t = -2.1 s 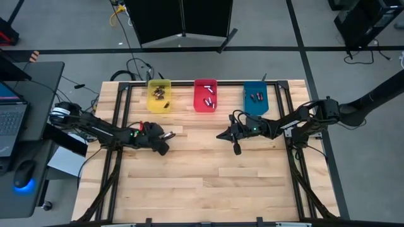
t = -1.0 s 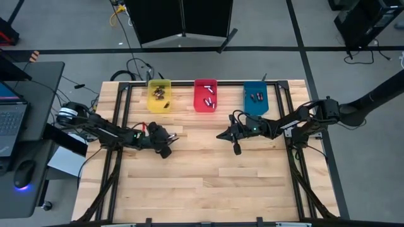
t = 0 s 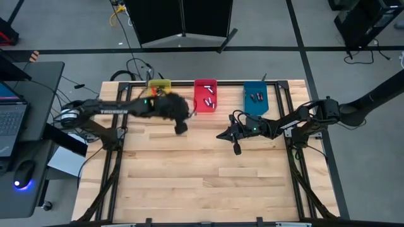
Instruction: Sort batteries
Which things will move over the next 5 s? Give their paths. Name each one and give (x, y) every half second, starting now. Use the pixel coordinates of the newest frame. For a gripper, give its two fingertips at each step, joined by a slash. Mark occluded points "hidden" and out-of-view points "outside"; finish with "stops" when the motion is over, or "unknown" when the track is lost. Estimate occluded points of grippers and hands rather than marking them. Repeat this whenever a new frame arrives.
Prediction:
white and purple battery: (190, 113) (195, 95) (200, 91) (201, 92) (199, 94) (198, 95) (198, 95) (198, 96) stops
robot's left gripper: (189, 116)/(190, 118) (194, 98)/(195, 99) (202, 92)/(203, 93) (201, 93)/(202, 94) (200, 94)/(201, 96) (200, 94)/(200, 95) (200, 93)/(201, 95) (199, 93)/(200, 96) (198, 93)/(199, 97) (203, 87)/(204, 90) (209, 90)/(209, 90)

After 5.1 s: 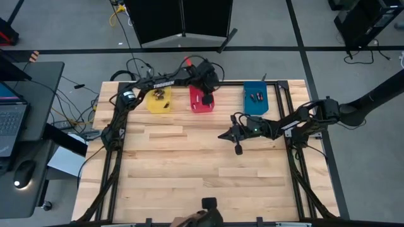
black and gold battery: (160, 98) hidden hidden hidden (160, 98) (160, 99) (160, 100) (161, 104) stops
robot's left gripper: (213, 90)/(213, 90) (219, 93)/(219, 93) (202, 100)/(202, 100) (190, 107)/(190, 107) (179, 112)/(179, 112) (175, 113)/(175, 113) (174, 114)/(174, 114) (163, 114)/(163, 115) (155, 115)/(155, 115) stops
robot's right gripper: (218, 138)/(218, 138) (225, 133)/(225, 133) (233, 127)/(233, 127) (237, 122)/(237, 122) (241, 119)/(241, 119) (242, 120)/(242, 120) (243, 120)/(243, 120) (243, 120)/(243, 120) (243, 121)/(243, 120) (244, 119)/(244, 119) (251, 116)/(251, 116)

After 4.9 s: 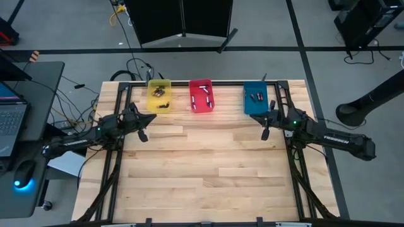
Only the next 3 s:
robot's right gripper: (249, 116)/(249, 116) (251, 115)/(251, 115) (252, 114)/(252, 114) (255, 108)/(255, 108) stops

